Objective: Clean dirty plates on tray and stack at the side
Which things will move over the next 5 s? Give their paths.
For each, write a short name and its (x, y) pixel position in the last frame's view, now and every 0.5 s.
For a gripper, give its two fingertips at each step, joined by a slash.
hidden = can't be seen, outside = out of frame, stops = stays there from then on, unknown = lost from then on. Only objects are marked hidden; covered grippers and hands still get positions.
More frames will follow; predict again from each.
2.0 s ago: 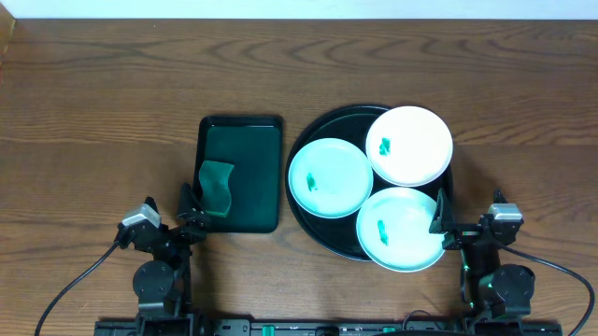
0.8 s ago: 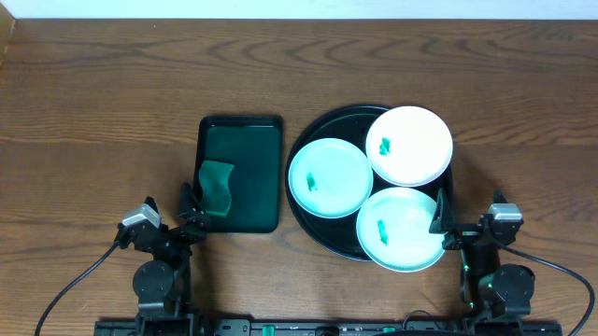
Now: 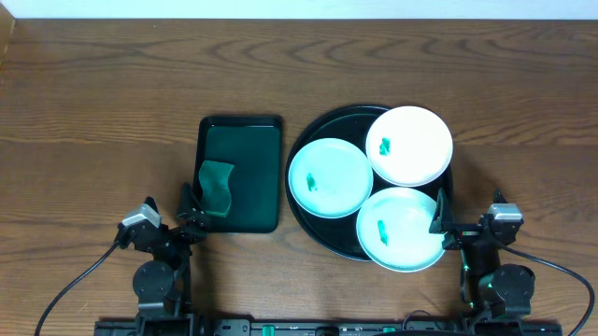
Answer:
robot's left gripper: (152, 199)/(185, 186) (152, 199)/(185, 186) (152, 199)/(185, 186) (152, 199)/(185, 186) (167, 197)/(200, 188) (162, 184)/(200, 172) (170, 191)/(209, 177) (197, 195)/(201, 194) (198, 199)/(209, 195) stops
robot's right gripper: (442, 190)/(492, 191) (442, 190)/(492, 191) (443, 190)/(493, 191) (443, 190)/(493, 191) (440, 192)/(490, 193) (444, 171)/(497, 170) (419, 154)/(466, 157) (401, 167)/(416, 169) (368, 173)/(383, 173) (367, 175)/(376, 175) (365, 175)/(371, 175)

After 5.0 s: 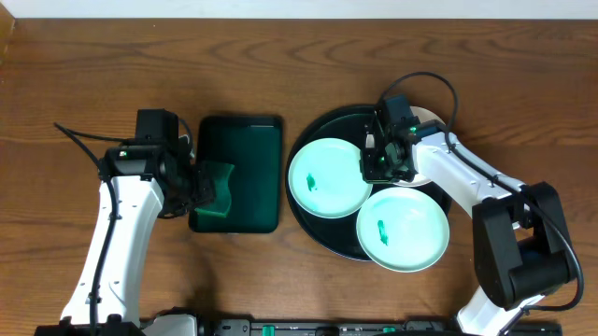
green sponge: (216, 189) (216, 189) (216, 189) (216, 189) (216, 189) (216, 189) (216, 189) (216, 189) (217, 189) (224, 187) (232, 184)
robot's left gripper: (198, 198)/(210, 194) (198, 198)/(210, 194) (197, 197)/(211, 192) (203, 186)/(208, 185) (202, 187)/(217, 182) (207, 185)/(221, 181) (208, 185)/(223, 182) (209, 189)/(225, 185) (219, 188)/(221, 187) (218, 159)/(221, 158) (237, 164)/(239, 163)

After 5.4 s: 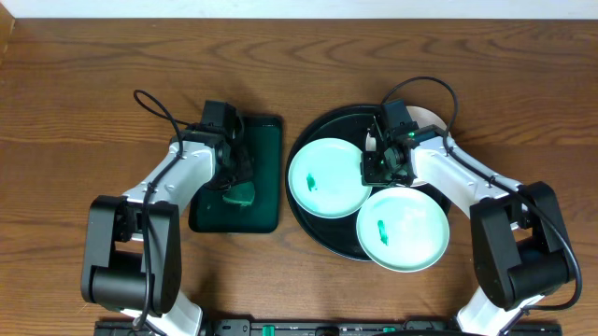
robot's left gripper: (234, 177)/(244, 174) (228, 174)/(245, 169) (237, 180)/(252, 176) (235, 177)/(250, 174) (241, 178)/(243, 178) (232, 168)/(234, 167) stops

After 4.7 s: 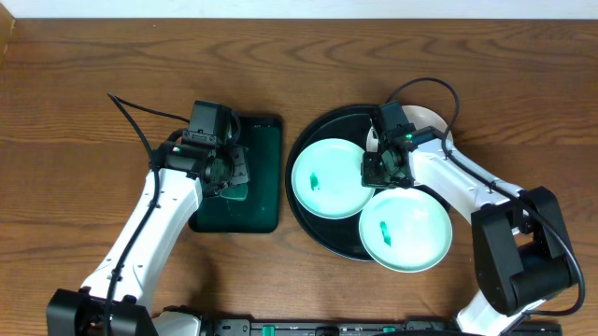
green sponge: (233, 175) (233, 175) (234, 178) (234, 177) (225, 153) (270, 155) (309, 168) (316, 174) (314, 176) stops
robot's left gripper: (230, 171)/(232, 170) (229, 170)/(231, 170) (231, 174)/(233, 174) (232, 173)/(234, 173) (220, 149)/(222, 149) (264, 147)/(266, 146) (315, 160)/(317, 160) (317, 167)/(319, 167) (314, 169)/(315, 168) stops

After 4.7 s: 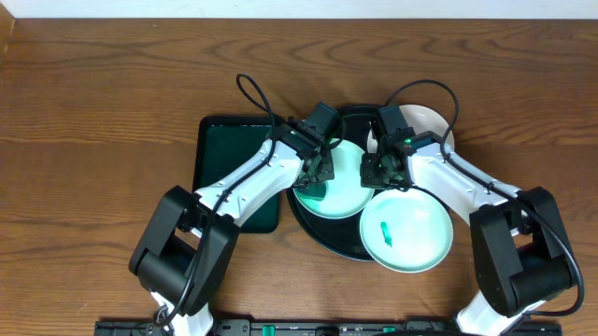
green sponge: (313, 178) (312, 178) (313, 180) (317, 179) (330, 177) (329, 171) (318, 171) (313, 179) (320, 177) (332, 175) (322, 176)
robot's left gripper: (312, 173)/(314, 173) (311, 173)/(313, 173) (311, 176)/(313, 176) (315, 178)/(317, 178) (334, 176)/(336, 176) (335, 156)/(337, 156) (314, 168)/(316, 168) (313, 175)/(314, 175) (321, 175)/(322, 175) (337, 178)/(339, 178) (314, 171)/(316, 170)

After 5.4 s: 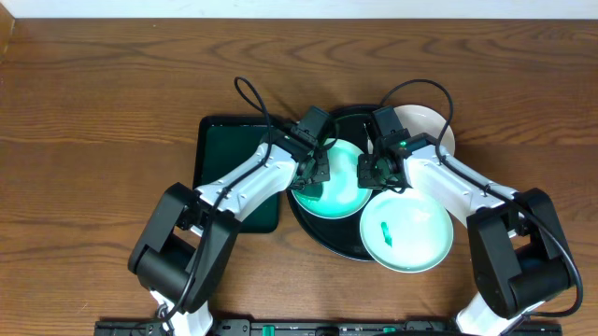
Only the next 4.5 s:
green sponge: (310, 177) (315, 181) (318, 184) (324, 173) (330, 159) (316, 173) (313, 179) (321, 182) (321, 171) (285, 149)
robot's left gripper: (310, 173)/(312, 173) (315, 177)/(317, 177) (319, 179)/(320, 179) (338, 181)/(340, 181) (332, 159)/(334, 158) (315, 167)/(317, 167) (313, 175)/(314, 175) (318, 179)/(320, 178) (342, 184)/(344, 183) (288, 146)/(290, 145)

